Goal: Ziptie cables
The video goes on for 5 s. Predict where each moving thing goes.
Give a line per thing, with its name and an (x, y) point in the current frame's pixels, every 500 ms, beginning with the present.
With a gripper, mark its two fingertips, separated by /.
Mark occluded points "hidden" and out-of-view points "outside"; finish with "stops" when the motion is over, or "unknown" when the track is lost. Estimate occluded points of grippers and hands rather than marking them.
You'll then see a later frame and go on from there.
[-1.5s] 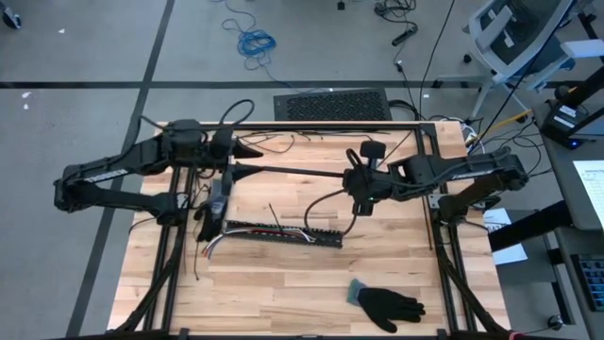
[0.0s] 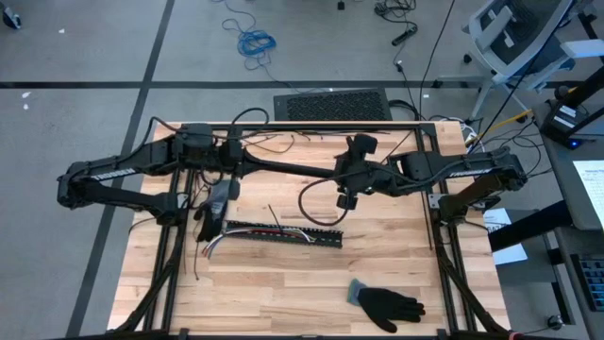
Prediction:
long black cable duct cover: (308, 171) (307, 176) (307, 182) (315, 193) (320, 194) (322, 196) (322, 197) (321, 197) (317, 198) stops
robot's left gripper: (269, 166)/(269, 166) (267, 162)/(267, 162) (273, 179)/(273, 179) (275, 189)/(275, 189) stops
robot's right gripper: (331, 173)/(336, 159) (322, 159)/(329, 140) (303, 185)/(304, 164) (293, 197)/(291, 177) (288, 203)/(286, 183) (287, 203)/(286, 183) (290, 203)/(289, 185) stops

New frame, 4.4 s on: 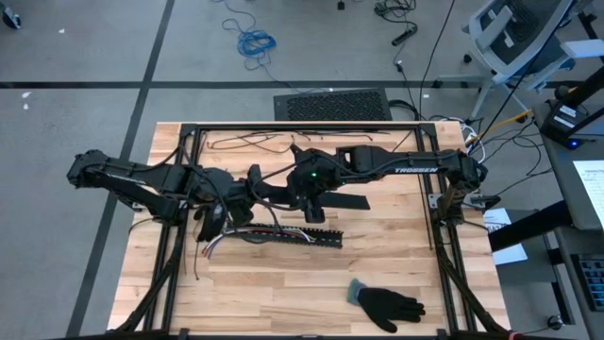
long black cable duct cover: (313, 198) (315, 198) (324, 197) (332, 195) (344, 194) (351, 209) (350, 213) (348, 214) (347, 214) (347, 215) (340, 209)
robot's left gripper: (279, 191)/(278, 192) (279, 191)/(278, 192) (278, 191)/(277, 193) (275, 192)/(275, 194) (267, 190)/(267, 192) (253, 185)/(253, 187) (244, 185)/(244, 187) (272, 186)/(272, 188) (289, 192)/(289, 193) stops
robot's right gripper: (291, 205)/(289, 189) (291, 205)/(290, 189) (293, 206)/(291, 190) (301, 205)/(299, 189) (311, 199)/(310, 184) (327, 213)/(326, 200) (323, 211)/(323, 198) (352, 219)/(354, 206) (358, 215)/(364, 204) (357, 214)/(361, 203) (355, 210)/(356, 210)

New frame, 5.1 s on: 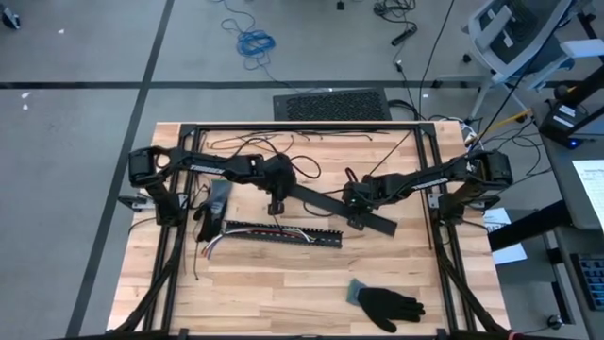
long black cable duct cover: (339, 208) (342, 195) (330, 187) (321, 180) (315, 175) (310, 174) (309, 169) (306, 167) (302, 165) (298, 168) (300, 178)
robot's left gripper: (291, 195)/(291, 196) (281, 158)/(282, 160) (266, 156)/(266, 160) (241, 154)/(244, 158) (247, 156)/(248, 158) (255, 162)/(257, 164) (258, 159)/(258, 160) (258, 154)/(258, 154) (256, 152)/(256, 152) (262, 159)/(262, 159) (274, 182)/(274, 182)
robot's right gripper: (356, 209)/(356, 209) (354, 193)/(354, 193) (343, 180)/(343, 180) (337, 171)/(337, 171) (334, 168)/(334, 168) (328, 169)/(328, 169) (328, 165)/(328, 165) (326, 165)/(326, 164) (318, 164)/(323, 152) (304, 173)/(310, 159) (298, 159)/(306, 141)

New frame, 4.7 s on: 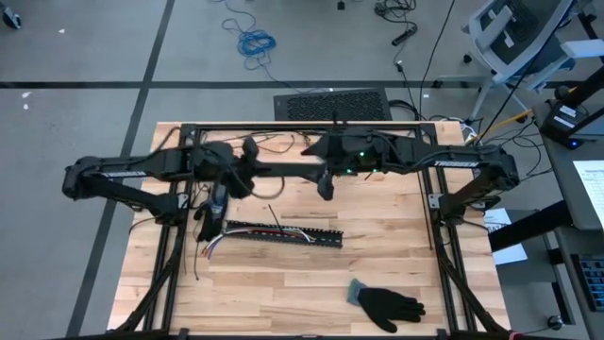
long black cable duct cover: (296, 171) (302, 182) (306, 191) (308, 196) (314, 200) (321, 199) (324, 198) (322, 200) stops
robot's left gripper: (269, 167)/(269, 167) (275, 182)/(275, 182) (277, 189)/(277, 189) (277, 192)/(277, 192) (282, 195)/(282, 195) (289, 193)/(289, 193) stops
robot's right gripper: (298, 173)/(302, 156) (298, 169)/(303, 152) (296, 203)/(295, 184) (288, 200)/(288, 177) (291, 203)/(291, 179) (293, 207)/(292, 184) (294, 206)/(293, 186) (297, 206)/(296, 188) (297, 206)/(296, 191) stops

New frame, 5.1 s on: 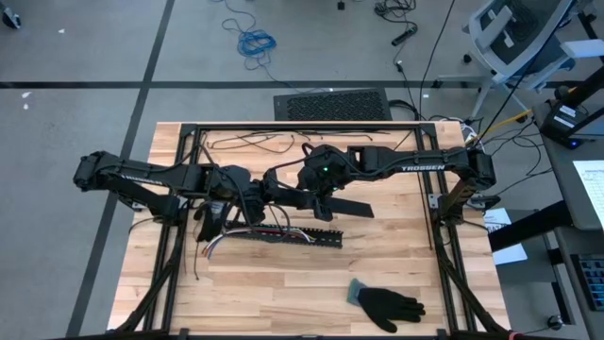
long black cable duct cover: (320, 203) (320, 204) (321, 204) (337, 208) (346, 234) (356, 235) (363, 241) (365, 243) (365, 243) (361, 241) (366, 239)
robot's left gripper: (289, 195)/(288, 195) (290, 195)/(288, 197) (282, 183)/(280, 188) (261, 171)/(260, 178) (253, 179)/(252, 186) (254, 190)/(253, 197) (259, 192)/(259, 198) stops
robot's right gripper: (297, 207)/(296, 193) (297, 207)/(296, 193) (298, 207)/(297, 193) (310, 211)/(309, 198) (314, 234)/(314, 221) (321, 238)/(322, 225) (326, 242)/(328, 229) stops

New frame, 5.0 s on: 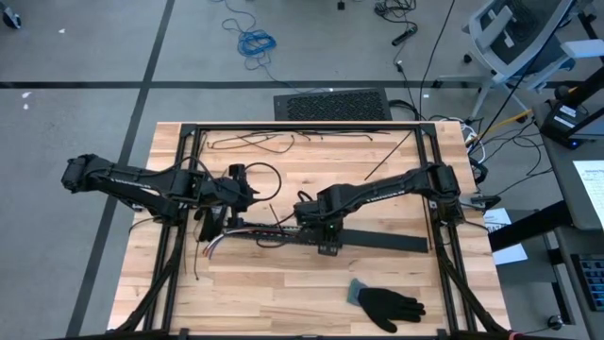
long black cable duct cover: (366, 239) (363, 241) (359, 242) (354, 242) (351, 240) (350, 242) stops
robot's left gripper: (259, 194)/(259, 200) (259, 195)/(259, 201) (259, 195)/(259, 201) (259, 199)/(259, 205) (253, 211)/(252, 217) (253, 211)/(253, 217) (249, 217)/(248, 223) (253, 217)/(252, 223) (252, 226)/(251, 232) (257, 229)/(256, 235) (267, 233)/(267, 234)
robot's right gripper: (327, 241)/(329, 228) (326, 244)/(328, 231) (320, 243)/(322, 230) (320, 244)/(322, 231) (314, 241)/(316, 229) stops

